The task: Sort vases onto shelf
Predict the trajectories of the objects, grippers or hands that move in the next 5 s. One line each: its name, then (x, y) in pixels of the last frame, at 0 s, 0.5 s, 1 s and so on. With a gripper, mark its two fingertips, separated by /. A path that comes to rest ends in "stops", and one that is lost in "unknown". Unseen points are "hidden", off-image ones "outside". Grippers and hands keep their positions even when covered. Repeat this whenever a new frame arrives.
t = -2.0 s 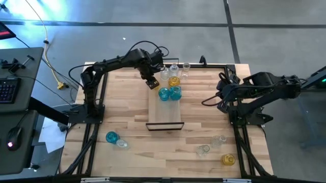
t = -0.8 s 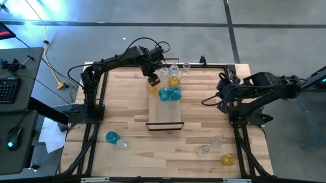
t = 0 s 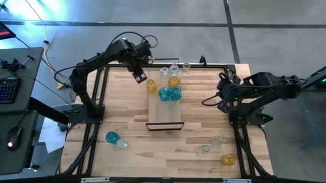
robot's left gripper: (137, 72)/(139, 74) (135, 82)/(135, 82) (141, 84)/(141, 84) (144, 86)/(144, 86) (147, 85)/(147, 85) (143, 85)/(143, 85) (143, 83)/(143, 83) (144, 85)/(144, 85) (147, 85)/(147, 85) (151, 85)/(151, 85) (146, 84)/(146, 84)

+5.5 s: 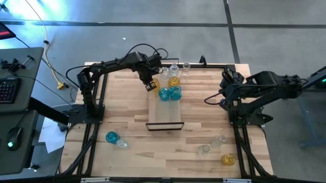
small amber glass vase: (155, 85) (157, 84) (158, 84) (158, 84) (159, 84) (161, 83) (162, 83) stops
robot's left gripper: (148, 82)/(148, 82) (152, 83)/(152, 83) (156, 83)/(156, 83) (152, 81)/(152, 81) (155, 81)/(155, 81) (156, 81)/(156, 81) (158, 81)/(158, 81) (159, 81)/(159, 81) (161, 81)/(161, 81) (149, 81)/(149, 81) (137, 75)/(137, 75)

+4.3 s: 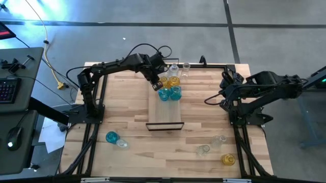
robot's left gripper: (157, 82)/(157, 82) (142, 74)/(142, 74) (131, 78)/(131, 78) (131, 92)/(131, 92) (126, 102)/(126, 102) (126, 102)/(126, 102) (126, 102)/(126, 102) (126, 102)/(126, 102) (126, 102)/(126, 102) (127, 99)/(127, 99) (127, 99)/(127, 99)
robot's right gripper: (219, 93)/(219, 93) (219, 93)/(219, 93) (217, 102)/(217, 102) (215, 122)/(217, 116) (213, 126)/(217, 118) (218, 128)/(221, 119) (215, 124)/(219, 115) (219, 131)/(224, 123) (219, 135)/(224, 127) (219, 139)/(224, 131) (220, 138)/(225, 131)

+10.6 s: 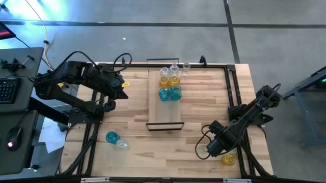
clear ribbed glass vase: hidden hidden hidden hidden hidden hidden hidden (193, 93) (181, 88) (171, 85) (160, 81)
robot's left gripper: (128, 98)/(128, 98) (128, 97)/(128, 98) (135, 96)/(135, 96) (139, 100)/(139, 100) (137, 91)/(137, 91) (122, 83)/(122, 83) (111, 78)/(111, 78) (111, 76)/(111, 76) (110, 71)/(110, 71) (109, 72)/(109, 72) (116, 75)/(116, 75)
robot's right gripper: (222, 138)/(224, 136) (220, 139)/(223, 137) (220, 139)/(223, 136) (220, 135)/(223, 133) (214, 127)/(216, 124) (210, 117)/(212, 115) (209, 100)/(211, 98) (204, 87)/(206, 85) (192, 80)/(194, 77) (174, 72)/(175, 69) (166, 69)/(167, 65)

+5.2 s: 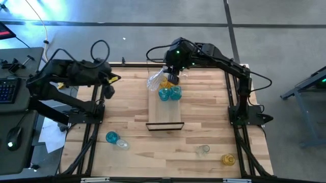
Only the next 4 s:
clear ribbed glass vase: (156, 80) (157, 92) (158, 105) (157, 107) (154, 110) (139, 115) (119, 115) (111, 113) (111, 112)
robot's left gripper: (120, 77)/(120, 77) (123, 77)/(123, 77) (122, 76)/(122, 76) (120, 83)/(120, 83) (122, 100)/(123, 104) (131, 101)/(131, 108) (128, 107)/(129, 113) (116, 100)/(121, 105) (113, 99)/(120, 103)
robot's right gripper: (164, 71)/(165, 68) (159, 87)/(159, 83) (156, 94)/(155, 91) (154, 96)/(154, 95) (160, 90)/(159, 87) (170, 79)/(172, 72) (173, 78)/(175, 71) (174, 78)/(175, 71) (176, 79)/(176, 72)

